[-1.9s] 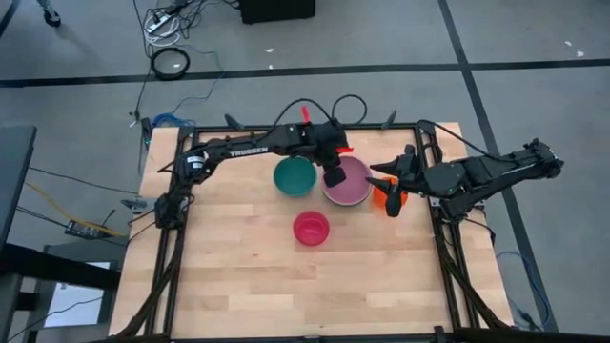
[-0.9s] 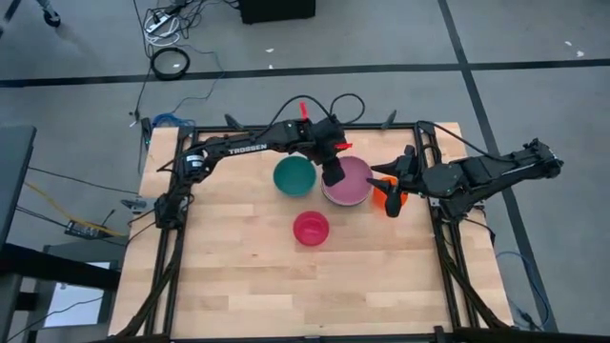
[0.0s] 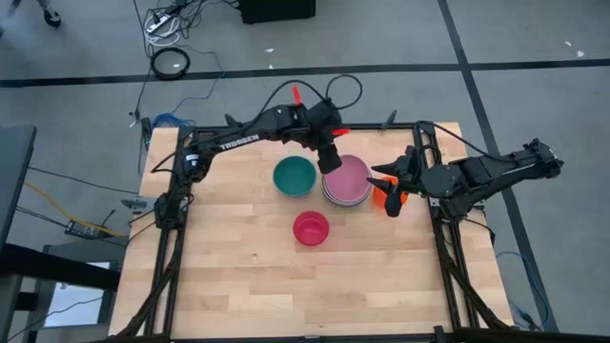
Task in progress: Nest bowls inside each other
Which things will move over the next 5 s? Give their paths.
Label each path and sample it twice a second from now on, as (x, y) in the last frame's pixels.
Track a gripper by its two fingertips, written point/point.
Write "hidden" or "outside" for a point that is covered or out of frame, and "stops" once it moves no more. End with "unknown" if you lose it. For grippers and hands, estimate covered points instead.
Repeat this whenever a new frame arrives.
teal bowl: (295, 176) (295, 176) (295, 176) (295, 176) (295, 176) (298, 173) (315, 156) (333, 148) (343, 166) (346, 176) (347, 180)
robot's left gripper: (333, 142)/(336, 151) (331, 159)/(334, 167) (308, 155)/(310, 164) (286, 174)/(286, 183) (284, 187)/(283, 196) (296, 186)/(296, 194) (293, 181)/(293, 181) (331, 173)/(331, 173) (342, 190)/(342, 190) (341, 191)/(341, 198) (332, 197)/(332, 205)

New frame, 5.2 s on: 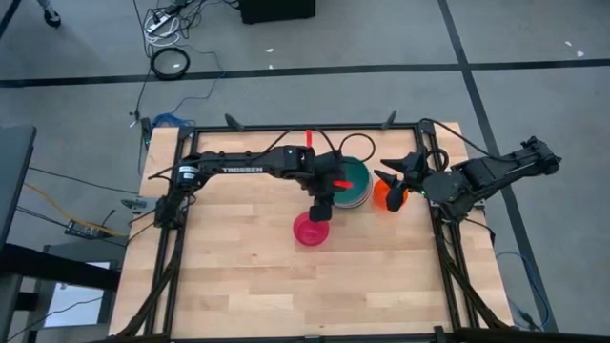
orange bowl: (390, 193) (390, 193) (390, 193) (390, 193) (390, 193) (390, 193) (392, 200) (394, 206) stops
robot's left gripper: (334, 196)/(334, 204) (342, 185)/(341, 194) (305, 182)/(305, 190) (295, 179)/(295, 187) (271, 158)/(273, 167) (235, 137)/(238, 147) (232, 137)/(235, 147) (232, 137)/(235, 147) (232, 137)/(235, 147) (235, 143)/(238, 153) (238, 147)/(240, 157)
robot's right gripper: (375, 171)/(381, 162) (375, 171)/(381, 162) (392, 180)/(399, 174) (380, 193)/(387, 187) (390, 203)/(397, 196) (393, 206)/(399, 197) (392, 206)/(396, 198) (395, 202)/(396, 201) (382, 216)/(384, 212) (386, 224)/(392, 214) (385, 224)/(390, 213)

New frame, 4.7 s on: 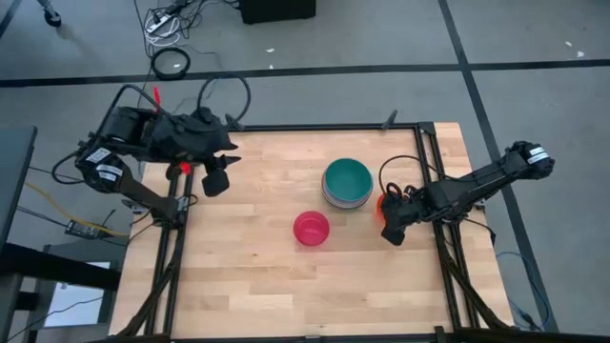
orange bowl: (394, 207) (391, 207) (395, 204) (403, 199) (380, 183) (351, 177) (347, 182) stops
robot's left gripper: (237, 148)/(240, 158) (238, 147)/(240, 157) (238, 147)/(240, 157) (237, 147)/(240, 157) (238, 146)/(241, 156) (237, 146)/(240, 156) (237, 146)/(240, 156) (258, 181)/(260, 191) (289, 212)/(291, 220) (293, 214)/(297, 220) (296, 217)/(300, 223)
robot's right gripper: (386, 224)/(392, 213) (385, 224)/(389, 213) (384, 219)/(387, 212) (394, 215)/(394, 215) (364, 201)/(364, 201) (342, 192)/(342, 191) (341, 197)/(344, 190) (367, 171)/(372, 163) (371, 176)/(375, 168) (366, 178)/(371, 170) (366, 178)/(371, 170)

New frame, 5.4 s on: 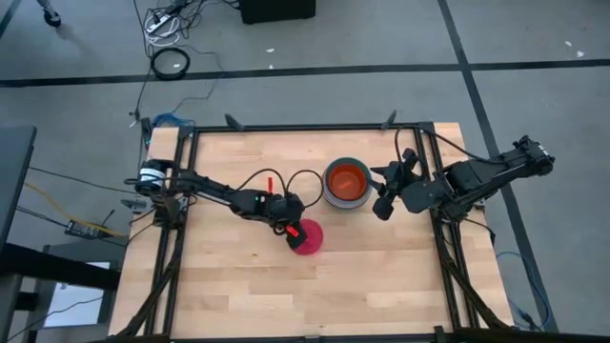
magenta bowl: (305, 236) (322, 213) (337, 179) (346, 179) stops
robot's left gripper: (301, 225)/(302, 225) (319, 206)/(319, 206) (334, 163)/(334, 163) (344, 164)/(344, 164) (343, 164)/(345, 167) (344, 163)/(346, 169) (345, 160)/(347, 166) (345, 163)/(348, 169) (345, 163)/(349, 171) (350, 169)/(351, 177) (289, 162)/(283, 173)
robot's right gripper: (366, 179)/(371, 170) (367, 178)/(372, 170) (369, 177)/(373, 168) (371, 177)/(377, 169) (372, 177)/(377, 169) (372, 177)/(377, 169) (372, 178)/(377, 170) (372, 178)/(377, 170) (372, 178)/(377, 170) (372, 178)/(376, 170) (366, 209)/(367, 199)

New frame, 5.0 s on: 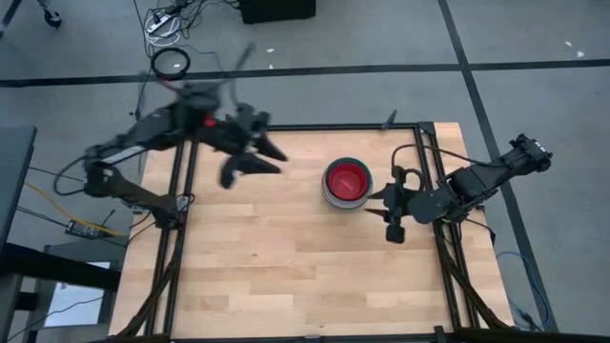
robot's left gripper: (289, 162)/(283, 173) (229, 186)/(218, 200) (204, 192)/(195, 205) (195, 195)/(187, 208) (200, 197)/(192, 209) (210, 197)/(203, 209) (206, 197)/(199, 209) (218, 201)/(213, 212) (219, 201)/(213, 212) (199, 191)/(192, 202) (141, 184)/(130, 198)
robot's right gripper: (366, 209)/(367, 199) (356, 179)/(351, 167) (390, 149)/(385, 138) (410, 173)/(404, 162) (387, 173)/(381, 164) (371, 180)/(364, 172) (378, 175)/(372, 167) (378, 192)/(372, 184) (386, 209)/(379, 202) (439, 193)/(429, 184) (476, 188)/(468, 177)

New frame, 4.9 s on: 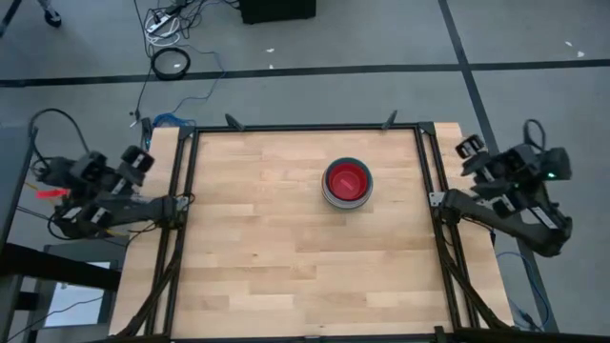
robot's left gripper: (144, 185)/(133, 199) (134, 183)/(123, 198) (143, 182)/(133, 196) (151, 185)/(142, 199) (197, 196)/(190, 208) (221, 210)/(213, 221) (224, 217)/(217, 227) (227, 231)/(219, 240) (228, 231)/(220, 240) (239, 184)/(240, 194) (240, 187)/(240, 198)
robot's right gripper: (467, 186)/(459, 175) (493, 196)/(483, 185) (502, 200)/(491, 189) (509, 201)/(497, 191) (444, 197)/(437, 187) (405, 203)/(401, 194) (388, 206)/(385, 198) (379, 202)/(378, 193) stops

